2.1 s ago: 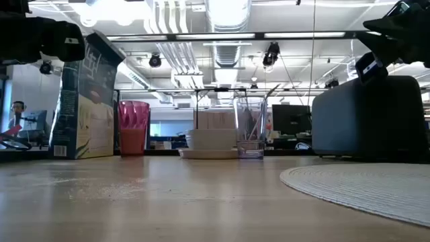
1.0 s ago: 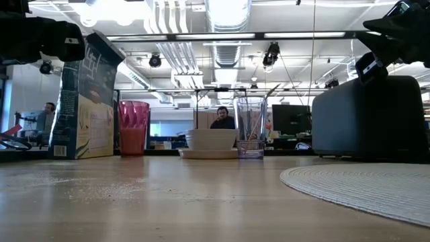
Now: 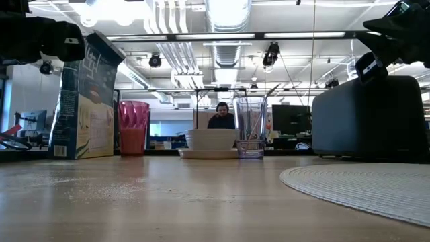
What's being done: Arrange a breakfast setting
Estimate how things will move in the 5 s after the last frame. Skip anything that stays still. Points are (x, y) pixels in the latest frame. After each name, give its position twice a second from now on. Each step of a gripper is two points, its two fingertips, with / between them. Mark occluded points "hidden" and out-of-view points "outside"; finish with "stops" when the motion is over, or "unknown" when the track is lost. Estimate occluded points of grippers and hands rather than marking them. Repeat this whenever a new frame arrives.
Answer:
robot's left gripper: (64, 27)/(45, 24) (64, 27)/(45, 24) (64, 27)/(45, 24) (64, 27)/(45, 24) (64, 27)/(45, 24) (64, 27)/(45, 24) (64, 27)/(45, 24) (64, 26)/(45, 25) (64, 15)/(45, 12) (98, 19)/(89, 10) (116, 58)/(115, 49)

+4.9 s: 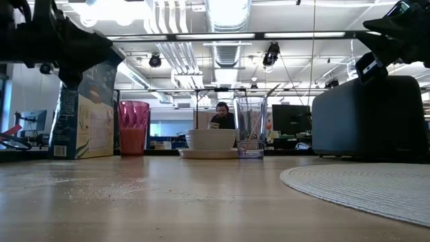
robot's left gripper: (114, 53)/(113, 45) (124, 60)/(124, 51) (142, 66)/(146, 61) (145, 77)/(151, 74) (149, 102)/(155, 100) (160, 107)/(167, 106) (165, 119)/(172, 117) (170, 116)/(176, 113) (198, 105)/(200, 104) (200, 122)/(203, 124) (203, 132)/(206, 135)

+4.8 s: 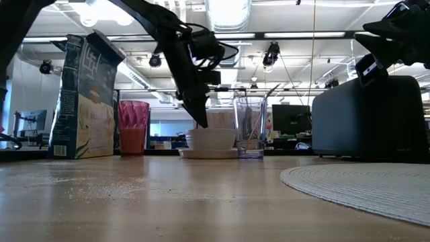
white ceramic bowl: (211, 141) (211, 141) (212, 140) (205, 138) (190, 134) (180, 132) (177, 133) (173, 137) (170, 138) (170, 141) (171, 142)
robot's left gripper: (202, 125)/(206, 127) (204, 137)/(205, 140) (204, 137)/(204, 138) (204, 133)/(204, 133) (199, 120)/(199, 120) (185, 120)/(185, 120) (189, 117)/(189, 117) (184, 123)/(184, 123) (180, 121)/(180, 121) (183, 120)/(188, 119) (190, 73)/(196, 71)

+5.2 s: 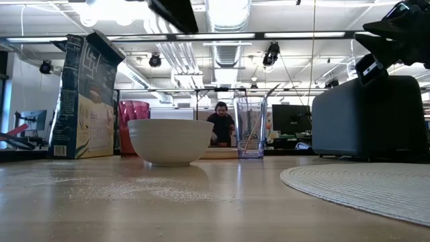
robot's left gripper: (188, 33)/(194, 32) (167, 15)/(173, 19) (130, 46)/(137, 49) (136, 44)/(136, 35) (132, 42)/(126, 28) (133, 22)/(123, 10) (135, 26)/(126, 11) (128, 25)/(113, 8) (127, 23)/(111, 6) (127, 25)/(111, 8) (124, 27)/(109, 11)
robot's right gripper: (358, 44)/(353, 50) (358, 44)/(353, 50) (358, 44)/(353, 50) (358, 44)/(353, 50) (356, 47)/(350, 49) (348, 39)/(344, 44) (337, 34)/(334, 39) (332, 32)/(330, 38) (333, 25)/(331, 31) outside/(329, 2) (292, 13)/(292, 23)

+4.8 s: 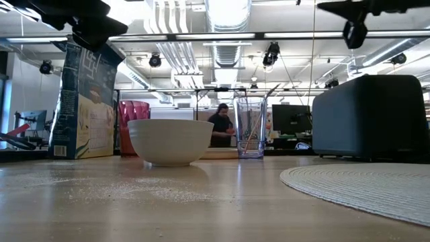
round woven placemat: (375, 188) (375, 188) (375, 188) (375, 188) (375, 188) (375, 188) (359, 188) (342, 188) stops
robot's left gripper: (125, 28)/(110, 12) (122, 30)/(106, 14) (119, 32)/(103, 16) (114, 33)/(95, 16) (112, 31)/(93, 14) (112, 32)/(92, 15) (111, 33)/(92, 17) (111, 33)/(92, 16) (109, 32)/(88, 15) stops
robot's right gripper: (306, 15)/(305, 21) (297, 32)/(300, 44) (307, 52)/(310, 62) (353, 126)/(357, 130) (375, 155)/(378, 156) (372, 164)/(374, 164) (339, 173)/(340, 173) (273, 162)/(275, 162) (258, 136)/(260, 137) (315, 133)/(317, 136) (340, 158)/(341, 159)

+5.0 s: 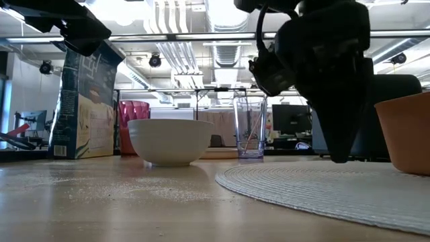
white ceramic bowl: (171, 142) (165, 142) (160, 141) (155, 141) (153, 141) (153, 141) (153, 141) (153, 141) (153, 141) (153, 141) (149, 141)
round woven placemat: (342, 188) (325, 185) (309, 181) (294, 178) (291, 177) (292, 177) (293, 177) (293, 177) (293, 177) (292, 177) (286, 179)
orange plastic basket: (408, 133) (393, 133) (377, 133) (363, 133) (360, 133) (362, 133) (366, 132) (366, 132) (366, 132) (363, 132) (354, 118)
robot's left gripper: (108, 33)/(87, 15) (107, 33)/(85, 15) (107, 33)/(85, 15) (106, 32)/(84, 14) (106, 33)/(84, 14) (106, 33)/(84, 14) (107, 33)/(84, 14) (106, 35)/(84, 17) (105, 36)/(83, 19) (104, 39)/(82, 22) (104, 39)/(81, 24)
robot's right gripper: (340, 158)/(341, 159) (342, 194)/(342, 193) (274, 177)/(275, 177) (232, 166)/(233, 166) (220, 129)/(222, 130) (285, 107)/(289, 109) (294, 98)/(305, 101) (306, 104)/(324, 104) (319, 114)/(339, 112) (330, 122)/(334, 121) (379, 90)/(379, 90)

